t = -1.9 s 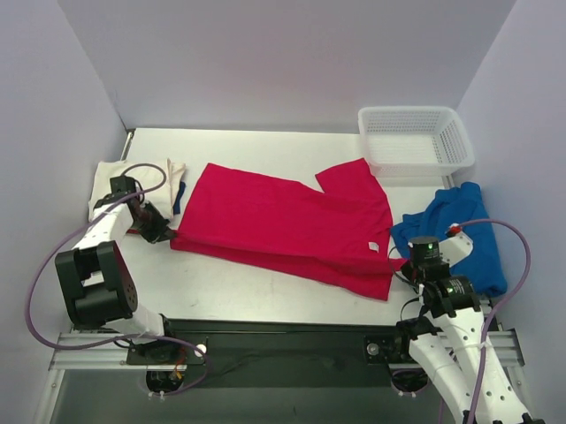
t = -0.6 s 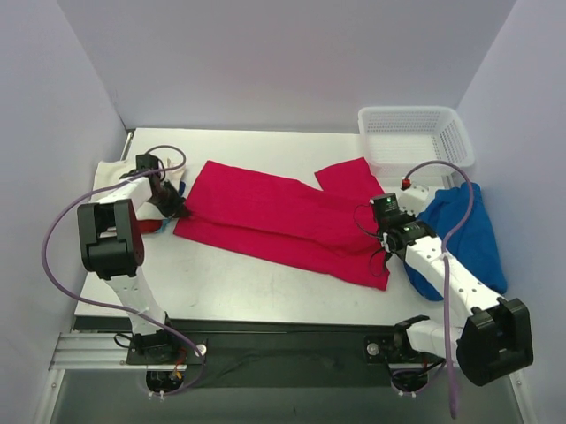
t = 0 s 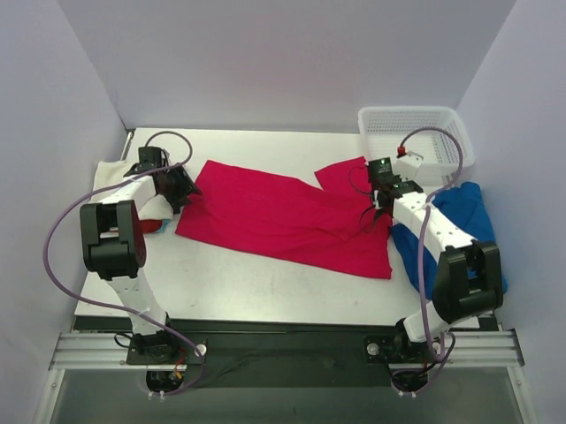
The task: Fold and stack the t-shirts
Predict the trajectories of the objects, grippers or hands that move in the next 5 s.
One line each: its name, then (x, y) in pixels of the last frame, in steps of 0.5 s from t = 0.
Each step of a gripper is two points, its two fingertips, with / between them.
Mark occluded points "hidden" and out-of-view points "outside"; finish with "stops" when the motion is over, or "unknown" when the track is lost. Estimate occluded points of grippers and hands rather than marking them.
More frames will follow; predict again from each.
red t-shirt: (291, 219) (293, 217) (291, 219) (289, 220) (287, 227) (287, 233) stops
left gripper: (188, 206)/(202, 193) (182, 215)/(197, 205) (176, 227)/(194, 220) (169, 239)/(192, 234) (166, 242)/(189, 236) (165, 239)/(186, 233) (171, 237)/(192, 230) stops
right gripper: (375, 215)/(387, 216) (374, 207)/(387, 209) (361, 230)/(379, 233) (347, 253)/(371, 256) (347, 255)/(373, 259) (349, 249)/(375, 253) (337, 246)/(361, 249) (337, 249)/(357, 251) (337, 251)/(353, 252) (338, 247)/(348, 247) (331, 225)/(340, 225)

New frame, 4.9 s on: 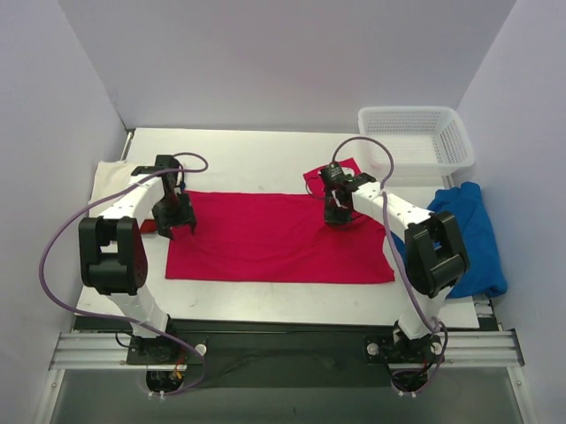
left gripper: (172, 239)/(194, 233) (172, 239)/(194, 233) (179, 221)/(199, 216) (185, 201)/(205, 195) (183, 192)/(202, 186) (188, 195)/(199, 192) (189, 195)/(198, 193) (186, 195)/(202, 191) (186, 192)/(201, 187) (188, 191)/(199, 188) (191, 193)/(195, 192)
right gripper: (333, 225)/(341, 225) (323, 220)/(333, 219) (329, 224)/(343, 225) (340, 230)/(356, 233) (348, 232)/(363, 236) (349, 233)/(363, 236) (352, 232)/(365, 235) (354, 233)/(367, 236) stops

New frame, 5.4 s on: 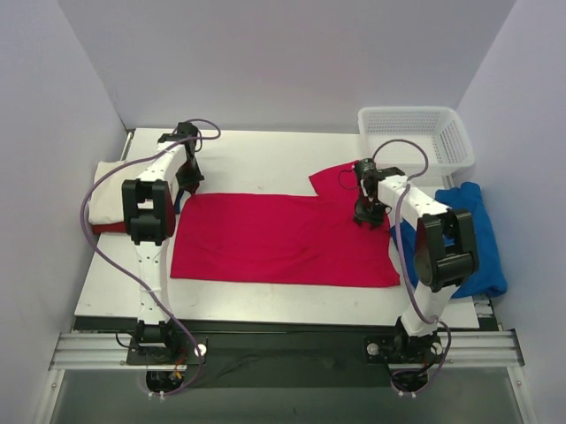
left gripper: (191, 194)/(195, 193) (187, 200)/(191, 199) (183, 207)/(187, 207) (177, 215)/(181, 214) (176, 218)/(179, 217) (179, 222)/(182, 221) (181, 224)/(184, 223) (181, 224)/(185, 223) stops
right gripper: (359, 225)/(372, 228) (349, 171)/(366, 174) (342, 161)/(358, 163) (339, 158)/(355, 161) (338, 159)/(353, 164) (338, 161)/(352, 165) (337, 163)/(351, 167) (337, 163)/(352, 169) (343, 176)/(356, 179) (355, 189)/(369, 191) (350, 214)/(367, 215)

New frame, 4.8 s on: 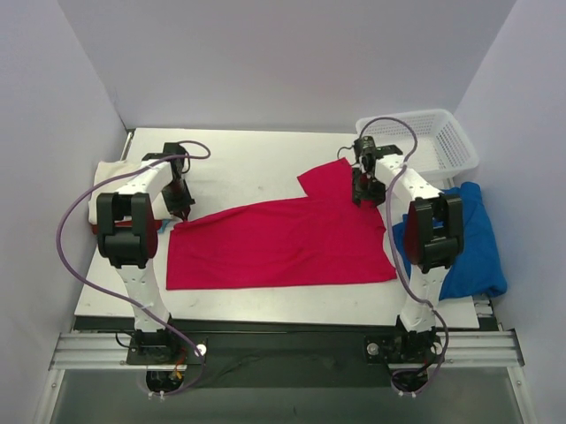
red t-shirt: (287, 240) (287, 240) (281, 254) (278, 259) (278, 260) (277, 259) (277, 259) (276, 259) (275, 257) (277, 250) (279, 244)
left gripper: (184, 221)/(187, 220) (185, 222)/(188, 221) (178, 228)/(182, 226) (172, 227)/(176, 226) (171, 227)/(174, 226) (169, 226)/(173, 225) (167, 225)/(171, 224) (165, 224)/(169, 223) (166, 217)/(170, 216) (172, 205)/(175, 204) (176, 199)/(180, 197)
right gripper: (357, 205)/(374, 207) (340, 228)/(357, 227) (335, 252)/(352, 250) (333, 241)/(352, 241) (339, 206)/(357, 208) (341, 193)/(356, 195) (342, 188)/(352, 189) (342, 182)/(349, 183) (346, 180)/(351, 181) (355, 169)/(359, 170) (366, 167)/(370, 168)

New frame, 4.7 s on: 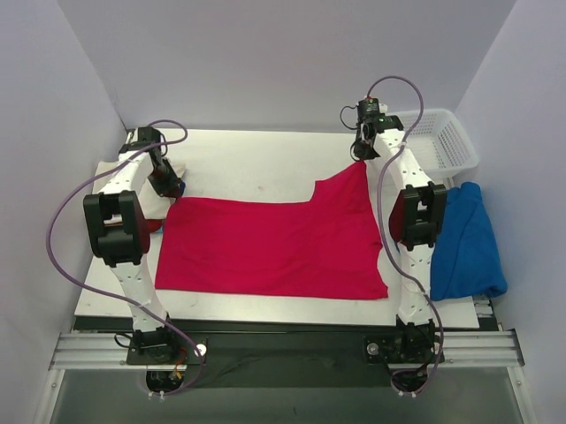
red t-shirt: (279, 244) (279, 245) (274, 251) (271, 256) (271, 261) stops
left gripper: (176, 198)/(180, 196) (176, 200)/(180, 199) (168, 210)/(172, 208) (164, 221)/(167, 219) (164, 234)/(167, 232) (159, 251)/(170, 243) (166, 247)/(177, 240) (177, 242)/(187, 236) (185, 238)/(194, 233) stops
right gripper: (361, 160)/(364, 161) (371, 173)/(375, 174) (380, 201)/(383, 203) (386, 227)/(389, 229) (389, 250)/(392, 251) (382, 260)/(398, 267) (366, 254)/(382, 258) (346, 242)/(361, 244) (333, 235)/(346, 235) (333, 234)/(343, 234) (333, 234)/(341, 234)

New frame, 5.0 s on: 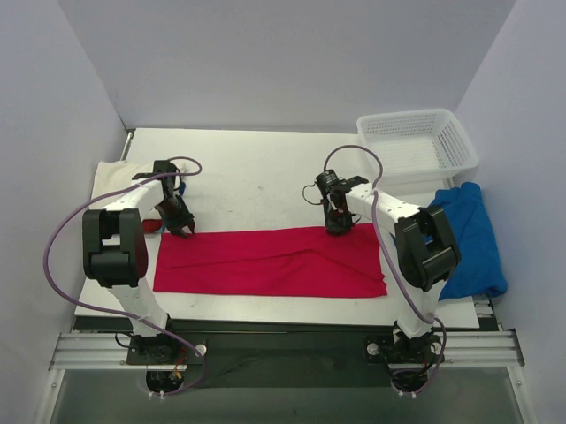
red t-shirt: (272, 262) (272, 262) (272, 262) (272, 262) (272, 262) (272, 262) (272, 262) (272, 262) (273, 261) (272, 252) (266, 233)
left gripper: (186, 238)/(194, 233) (186, 238)/(194, 233) (186, 238)/(194, 233) (187, 237)/(194, 233) (187, 236)/(195, 232) (187, 235)/(195, 231) (188, 228)/(195, 224) (190, 224)/(196, 221) (193, 229)/(199, 226) (193, 226)/(199, 224) (199, 223)/(206, 220)
right gripper: (333, 234)/(341, 234) (331, 249)/(339, 248) (329, 264)/(337, 263) (326, 277)/(333, 275) (314, 274)/(321, 272) (313, 276)/(320, 274) (314, 266)/(323, 266) (318, 251)/(331, 252) (330, 240)/(344, 240) (328, 226)/(339, 226) (315, 180)/(327, 182)

